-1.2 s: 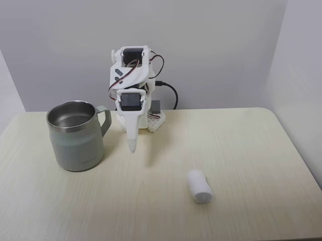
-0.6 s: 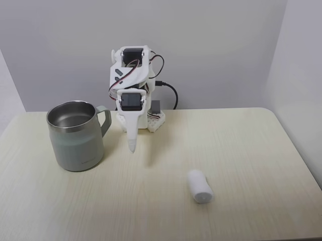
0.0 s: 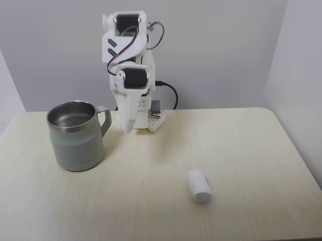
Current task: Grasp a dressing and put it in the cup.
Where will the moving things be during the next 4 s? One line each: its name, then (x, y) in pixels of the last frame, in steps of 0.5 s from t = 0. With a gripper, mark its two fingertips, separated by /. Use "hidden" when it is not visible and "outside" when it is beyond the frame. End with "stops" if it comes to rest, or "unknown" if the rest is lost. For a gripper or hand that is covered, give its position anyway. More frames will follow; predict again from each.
white gauze roll: (200, 186) (200, 186) (200, 186) (210, 187) (205, 168) (179, 131) (126, 95) (83, 92) hidden
white robot gripper: (125, 131)/(127, 133) (141, 152)/(171, 156) (177, 179)/(217, 181) (200, 194)/(223, 193) (197, 174)/(215, 174) (172, 136)/(187, 137) (122, 102)/(127, 105) (84, 98)/(78, 102) (73, 99)/(59, 109)

